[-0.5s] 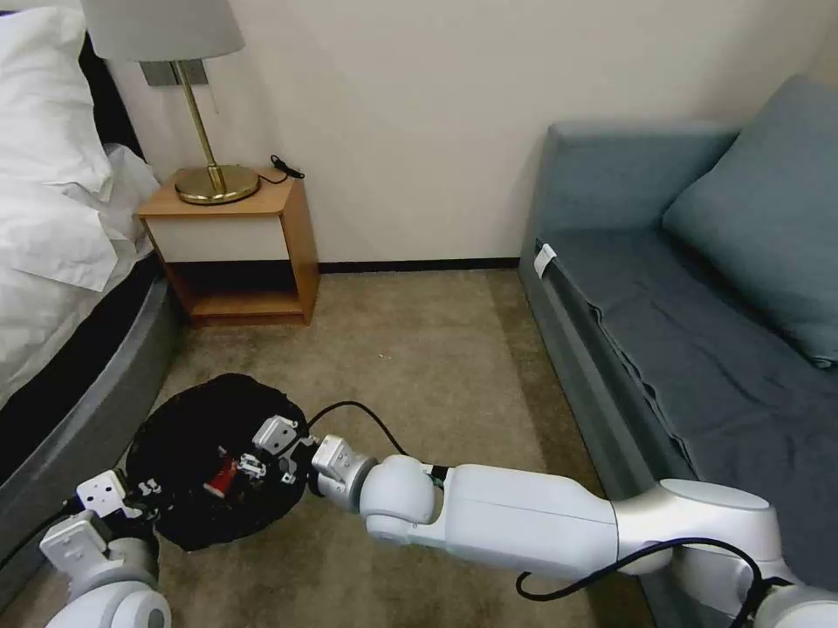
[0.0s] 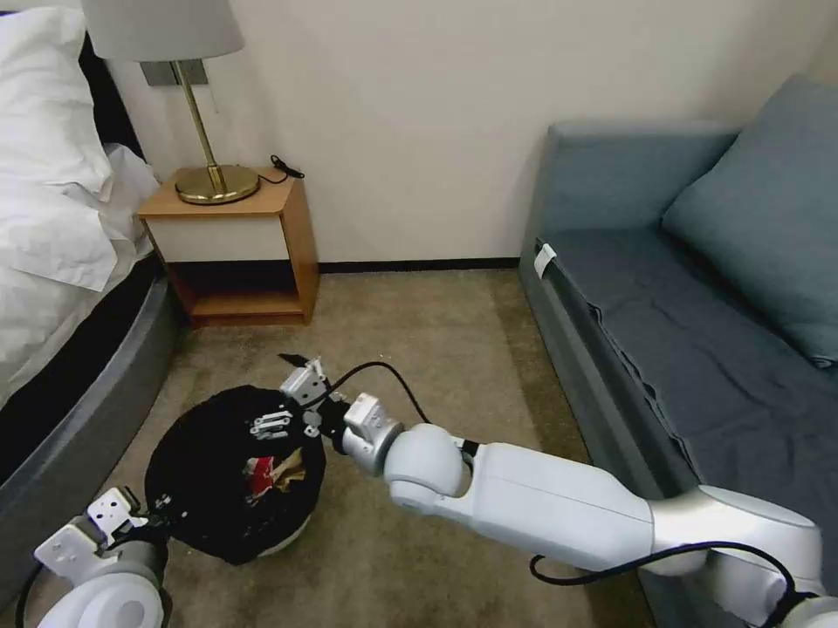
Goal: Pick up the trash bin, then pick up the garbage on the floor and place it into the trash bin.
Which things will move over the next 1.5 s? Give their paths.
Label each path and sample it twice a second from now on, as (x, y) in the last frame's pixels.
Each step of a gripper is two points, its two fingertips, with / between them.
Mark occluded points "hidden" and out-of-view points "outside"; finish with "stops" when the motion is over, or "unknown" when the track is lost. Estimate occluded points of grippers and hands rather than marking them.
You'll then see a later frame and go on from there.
trash bin with black liner: (236, 475) (240, 505) stops
red and white wrapper: (259, 476) (263, 500) stops
robot's left gripper: (168, 496)/(169, 495) (178, 529)/(179, 528) (163, 530)/(179, 516) (104, 456)/(167, 437)
robot's right gripper: (286, 358)/(239, 407) (309, 366)/(262, 413) (323, 368)/(278, 413) (363, 328)/(313, 363)

